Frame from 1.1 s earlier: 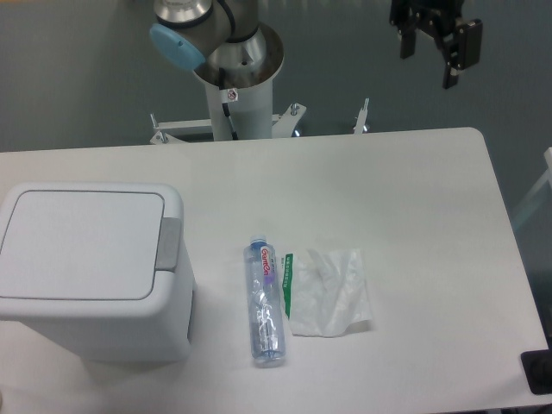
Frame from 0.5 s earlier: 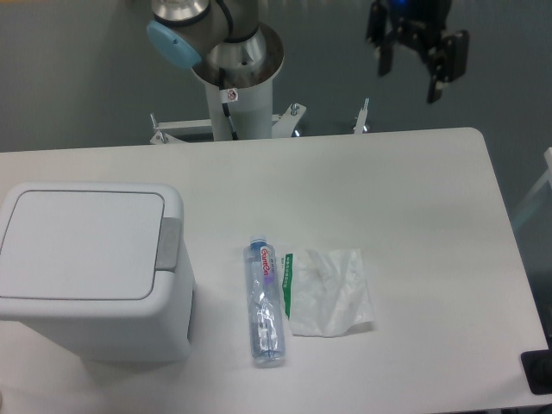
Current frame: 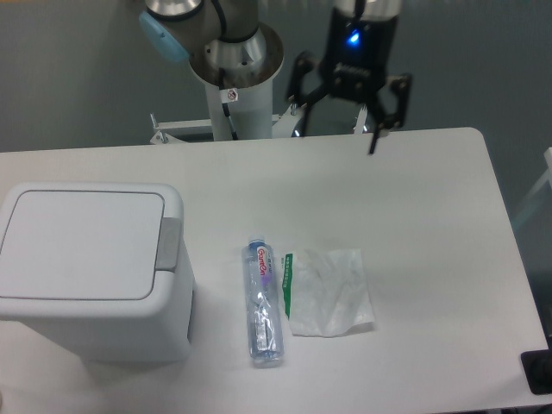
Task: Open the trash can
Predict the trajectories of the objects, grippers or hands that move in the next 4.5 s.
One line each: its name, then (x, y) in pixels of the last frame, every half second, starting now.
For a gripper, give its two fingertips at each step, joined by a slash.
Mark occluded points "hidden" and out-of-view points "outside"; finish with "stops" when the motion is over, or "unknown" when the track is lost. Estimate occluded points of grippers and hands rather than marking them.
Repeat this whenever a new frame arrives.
white trash can lid: (81, 245) (81, 245) (81, 245) (81, 245) (81, 245) (81, 245) (81, 245) (81, 245) (81, 245) (41, 225)
gripper: (369, 150)/(306, 135) (278, 203)/(210, 191) (244, 240)/(176, 229) (242, 260)/(175, 248) (243, 264)/(177, 253) (244, 265)/(178, 254) (245, 268)/(179, 257) (242, 269)/(176, 258) stops

